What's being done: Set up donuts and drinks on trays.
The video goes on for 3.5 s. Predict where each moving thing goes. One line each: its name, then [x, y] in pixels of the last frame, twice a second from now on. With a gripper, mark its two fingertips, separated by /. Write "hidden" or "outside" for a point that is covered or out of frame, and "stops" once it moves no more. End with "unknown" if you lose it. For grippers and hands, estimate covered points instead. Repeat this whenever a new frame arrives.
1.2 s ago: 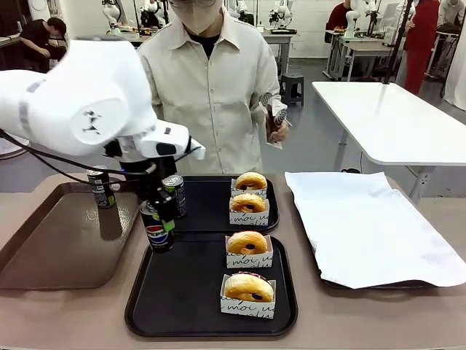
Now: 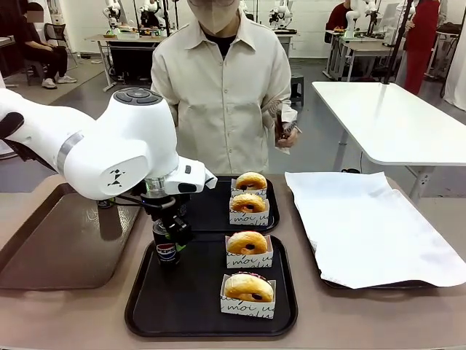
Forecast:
robot's left gripper: [181, 247]/[164, 230] [183, 237]/[158, 217] [160, 199]/[129, 186] [135, 197]/[104, 186] [136, 188]/[107, 182] [53, 147]/[50, 172] outside/[4, 196] outside

